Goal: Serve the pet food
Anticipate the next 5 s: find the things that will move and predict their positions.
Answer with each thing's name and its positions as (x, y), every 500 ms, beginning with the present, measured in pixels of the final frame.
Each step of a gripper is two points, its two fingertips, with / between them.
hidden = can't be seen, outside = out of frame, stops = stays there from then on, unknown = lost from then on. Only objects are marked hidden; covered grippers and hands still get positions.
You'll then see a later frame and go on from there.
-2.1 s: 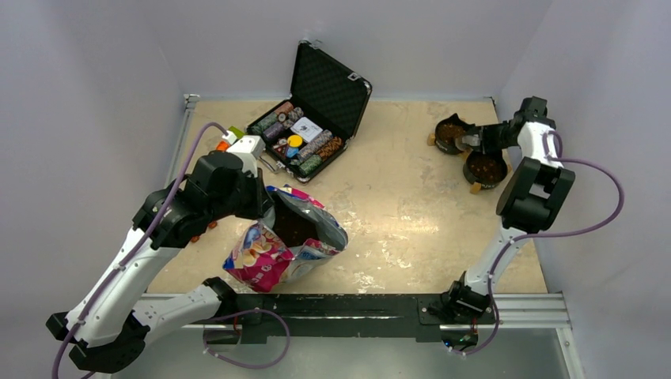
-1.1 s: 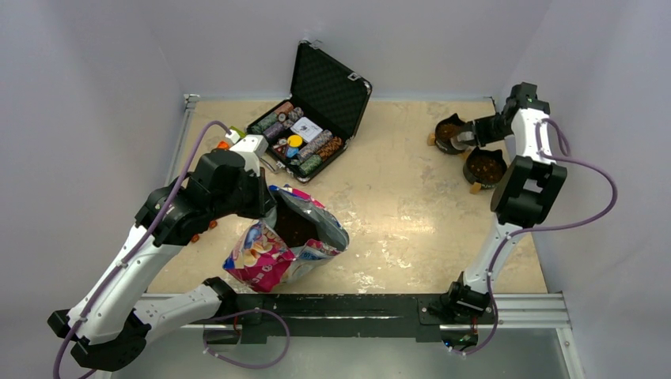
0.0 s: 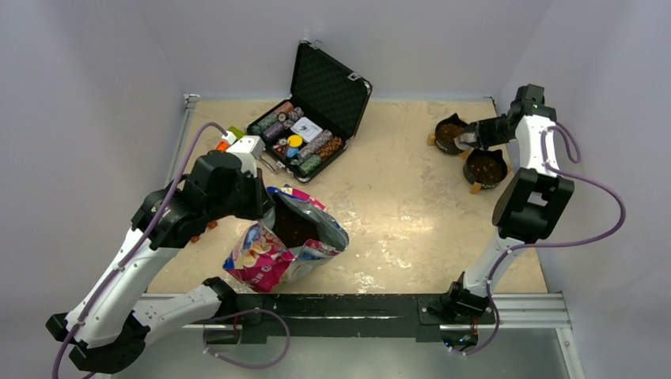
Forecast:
pet food bag: (286, 240) (284, 241) (284, 244) (287, 245) (287, 245) (286, 245) (316, 242) (335, 240) (335, 235) (332, 232) (327, 240)
clear plastic scoop: (476, 137) (474, 144) (454, 198) (435, 221) stops
robot's left gripper: (274, 203)/(274, 203) (270, 208)/(270, 208) (273, 213)/(273, 213) (289, 217)/(289, 217) (291, 217)/(291, 217) (290, 216)/(290, 216) (309, 207)/(318, 209) (338, 218)/(359, 240) (337, 219)/(343, 226) (324, 219)/(324, 219) (318, 231)/(318, 231)
robot's right gripper: (460, 136)/(461, 142) (458, 139)/(459, 145) (430, 187)/(433, 193) (427, 206)/(449, 223) (344, 215)/(364, 201) (316, 229)/(322, 223) (350, 206)/(351, 205) (365, 190)/(365, 190) (362, 185)/(363, 185) (375, 209)/(393, 180) (364, 195)/(361, 169)

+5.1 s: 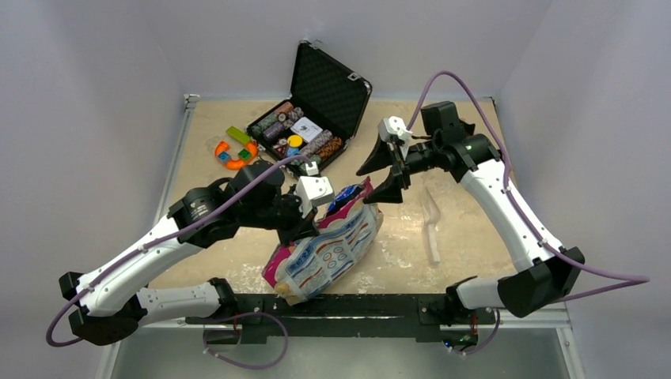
robot's left gripper: (319, 232)/(319, 232) (319, 235)/(319, 235) (310, 208)/(323, 223) (267, 205)/(300, 192) (285, 229)/(297, 190) (292, 226)/(294, 222) (291, 222)/(291, 222) (288, 221)/(288, 221) (280, 218)/(280, 218) (274, 222)/(275, 216) (298, 214)/(299, 208)
robot's right gripper: (363, 200)/(356, 175) (354, 197)/(354, 196) (380, 198)/(380, 197) (381, 193)/(381, 192) (384, 196)/(384, 196) (377, 228)/(384, 193) (335, 232)/(337, 190) (315, 208)/(315, 207) (337, 221)/(340, 206) (312, 216)/(312, 203) (318, 214)/(318, 204)

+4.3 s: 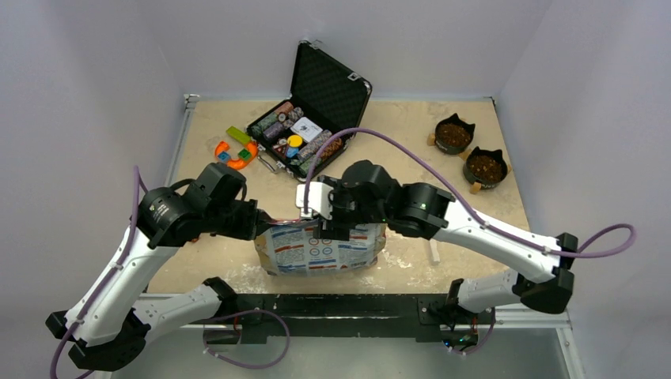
robot's left gripper: (273, 222)/(273, 222) (293, 220)/(297, 200) (296, 210)/(296, 210) (297, 212)/(297, 212) (298, 209)/(298, 209) (304, 202)/(304, 202) (308, 199)/(308, 199) (308, 204)/(308, 204) (292, 205)/(292, 205) (291, 203)/(291, 203) (279, 207)/(279, 206)
robot's right gripper: (320, 227)/(321, 196) (314, 215)/(314, 207) (322, 205)/(322, 205) (331, 209)/(333, 196) (339, 210)/(339, 210) (350, 208)/(350, 207) (366, 208)/(367, 208) (372, 215)/(372, 214) (324, 221)/(326, 197) (305, 202)/(305, 201) (314, 204)/(314, 203)

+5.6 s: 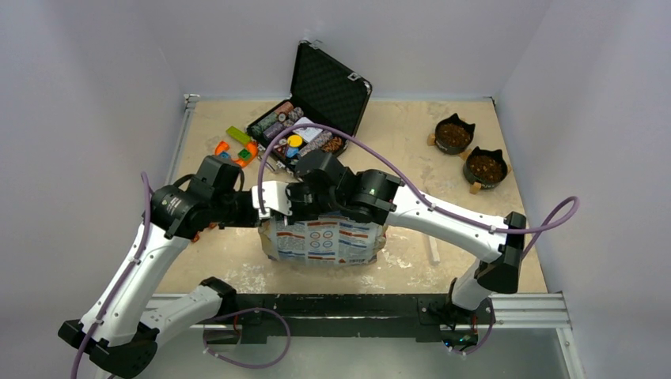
pet food bag: (322, 235) (324, 236) (327, 238) (322, 232) (324, 233) (329, 235) (333, 236) stops
robot's left gripper: (278, 211)/(278, 211) (278, 208)/(278, 208) (284, 210)/(284, 210) (273, 213)/(273, 213) (274, 209)/(274, 209) (282, 207)/(282, 207) (275, 220)/(279, 195) (302, 214)/(313, 185) (317, 217)/(322, 204) (314, 208)/(314, 208) (311, 211)/(311, 211)
robot's right gripper: (282, 208)/(282, 205) (289, 206)/(289, 205) (318, 209)/(318, 206) (375, 208)/(383, 176) (365, 201)/(365, 196) (383, 214)/(383, 214) (380, 220)/(382, 211) (341, 221)/(344, 200) (335, 209)/(338, 198) (342, 212)/(342, 211) (353, 215)/(353, 214)

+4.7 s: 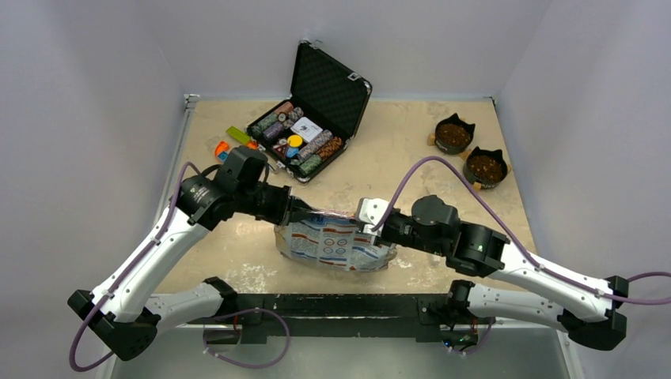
robot's left gripper: (315, 212)/(315, 212) (290, 218)/(294, 196) (294, 207)/(296, 196) (296, 208)/(296, 208) (291, 210)/(291, 209) (281, 216)/(284, 196) (284, 209)/(284, 209) (287, 212)/(287, 212) (285, 215)/(287, 209) (304, 224)/(314, 202) (320, 215)/(321, 211)
robot's right gripper: (354, 217)/(355, 217) (349, 221)/(353, 205) (315, 217)/(316, 202) (324, 212)/(324, 211) (330, 212)/(331, 211) (363, 221)/(368, 198) (382, 217)/(383, 217) (390, 226)/(390, 225) (390, 233)/(392, 227) (358, 235)/(360, 218) (336, 217)/(336, 215)

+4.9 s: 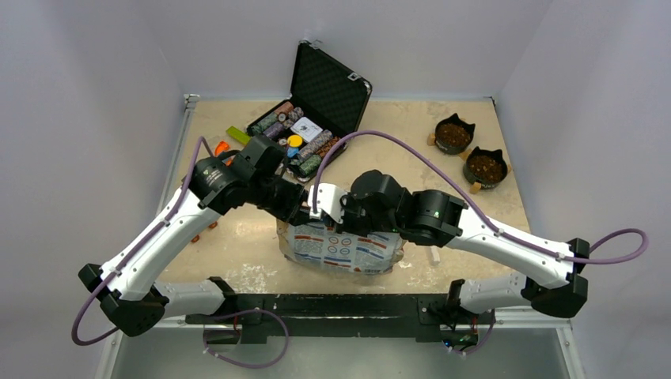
robot's left gripper: (318, 218)/(323, 209) (317, 211)/(317, 211) (312, 216)/(314, 211) (329, 219)/(334, 209) (332, 218)/(332, 218) (331, 216)/(331, 216) (323, 215)/(327, 205) (301, 214)/(307, 196) (256, 183)/(268, 177) (218, 116)/(242, 116) (177, 52)/(209, 48)
robot's right gripper: (335, 220)/(336, 214) (343, 216)/(343, 216) (347, 222)/(347, 219) (363, 235)/(367, 216) (365, 227)/(365, 226) (366, 225)/(366, 225) (361, 240)/(365, 224) (364, 253)/(372, 220) (371, 210)/(392, 177) (393, 134)/(433, 129) (466, 94)/(519, 100)

